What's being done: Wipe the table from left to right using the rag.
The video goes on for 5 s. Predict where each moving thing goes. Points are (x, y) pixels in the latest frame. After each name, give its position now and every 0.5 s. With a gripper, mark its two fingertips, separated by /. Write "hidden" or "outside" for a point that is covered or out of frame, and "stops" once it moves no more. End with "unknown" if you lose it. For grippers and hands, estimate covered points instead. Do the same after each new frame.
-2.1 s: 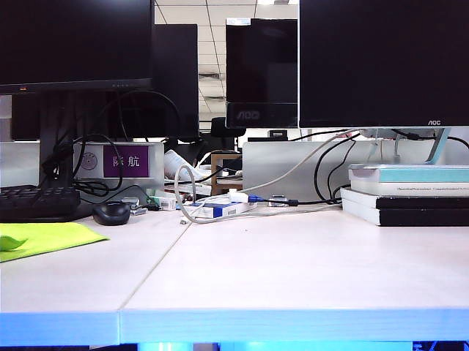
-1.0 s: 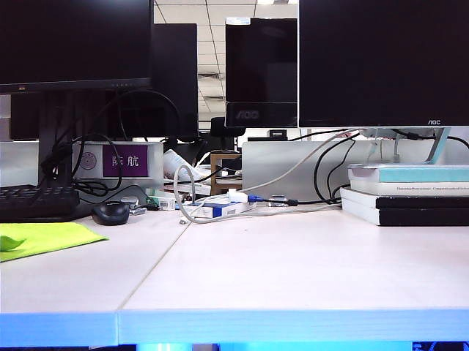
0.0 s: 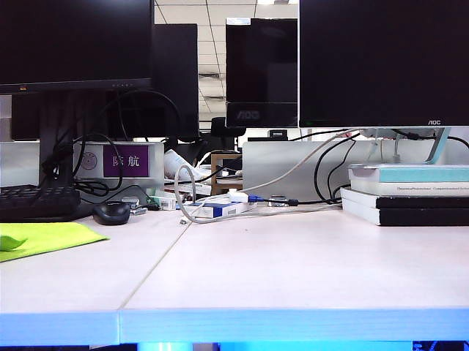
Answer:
lime green rag: (29, 240) (29, 240) (29, 240) (29, 240) (29, 240) (29, 240) (30, 239) (32, 238) (43, 244) (57, 251) (73, 256)
robot's left gripper: outside outside outside outside outside/(4, 205) outside outside outside (18, 262)/(19, 262) (45, 268)/(46, 268) (63, 272)/(64, 272)

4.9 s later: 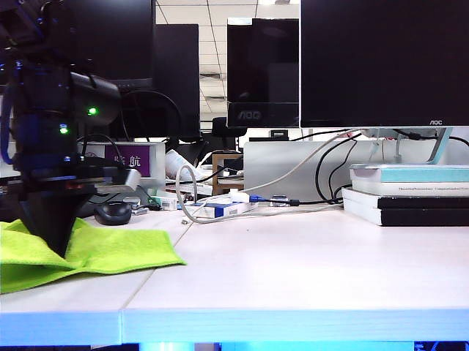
lime green rag: (67, 254) (88, 259) (108, 261) (130, 261) (197, 263) (264, 264) (306, 261) (348, 261) (376, 261) (406, 262) (436, 260)
robot's left gripper: (59, 271)/(60, 271) (81, 275)/(82, 276) (103, 278)/(104, 278) (124, 274)/(125, 274) (172, 280)/(173, 280) (251, 276)/(252, 276) (293, 269)/(295, 269) (339, 275)/(340, 275) (366, 279)/(367, 278) (406, 279)/(408, 279) (464, 283)/(466, 283)

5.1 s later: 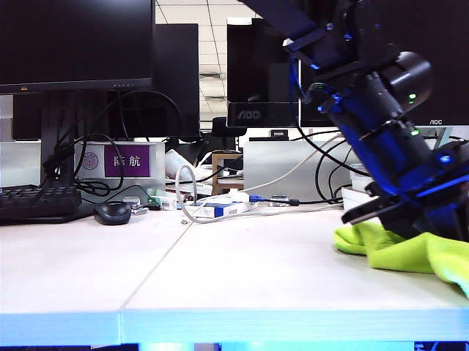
lime green rag: (443, 260) (450, 257) (459, 254) (464, 254) (465, 253) (462, 241) (461, 230) (460, 218) (458, 193) (454, 163) (454, 153)

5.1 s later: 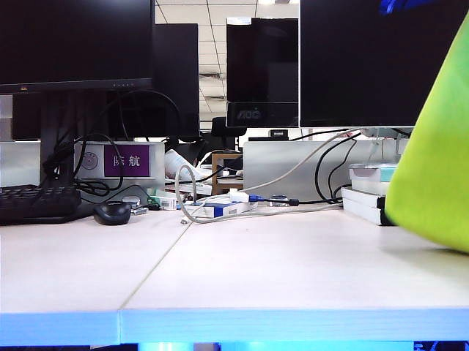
lime green rag: (454, 152) (464, 111) (463, 100) (459, 94) (439, 91) (353, 102) (365, 166) (393, 217) (392, 227) (393, 229) (398, 232)
robot's right gripper: outside outside outside outside outside outside outside outside (416, 123)/(438, 128) (417, 191)/(422, 192) (424, 240)/(425, 240)

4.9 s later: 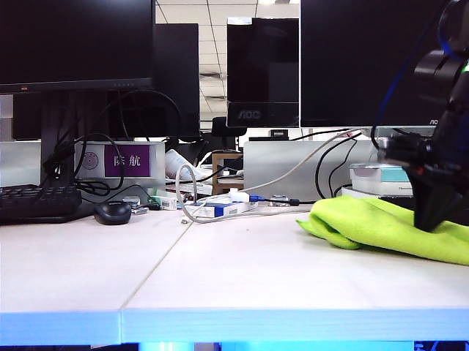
lime green rag: (394, 230) (417, 237) (434, 241) (440, 241) stops
robot's right gripper: (421, 237)/(422, 237) outside outside outside outside outside outside outside stops

